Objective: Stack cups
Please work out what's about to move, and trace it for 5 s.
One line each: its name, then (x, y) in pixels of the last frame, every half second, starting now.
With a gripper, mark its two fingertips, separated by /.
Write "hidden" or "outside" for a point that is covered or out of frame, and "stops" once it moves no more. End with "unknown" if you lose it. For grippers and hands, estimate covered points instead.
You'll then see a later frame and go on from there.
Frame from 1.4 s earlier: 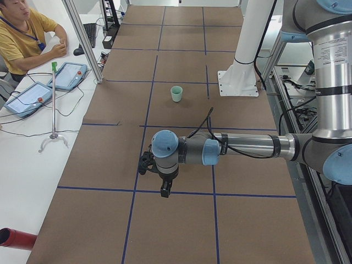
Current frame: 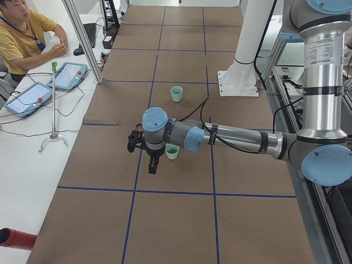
light green cup: (172, 151) (172, 151) (172, 151) (172, 150) (171, 150) (168, 126) (164, 99) (166, 89) (171, 87) (175, 85) (176, 91)
robot gripper: (152, 173)/(156, 166) (160, 165)/(162, 157) (165, 160)/(167, 151) (168, 158)/(170, 151) (171, 157)/(172, 150) (169, 131)/(171, 126) (167, 103)/(169, 100) (169, 92)/(172, 90) (174, 90)/(177, 88) (179, 87)/(182, 85) (181, 88)/(185, 86)

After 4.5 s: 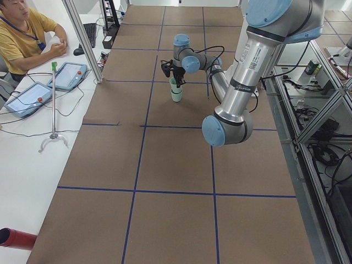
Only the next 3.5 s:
robot gripper: (179, 87)/(183, 85) (181, 88)/(185, 86) (172, 106)/(175, 101) (161, 126)/(164, 119) (162, 166)/(165, 158) (163, 205)/(166, 196) stops

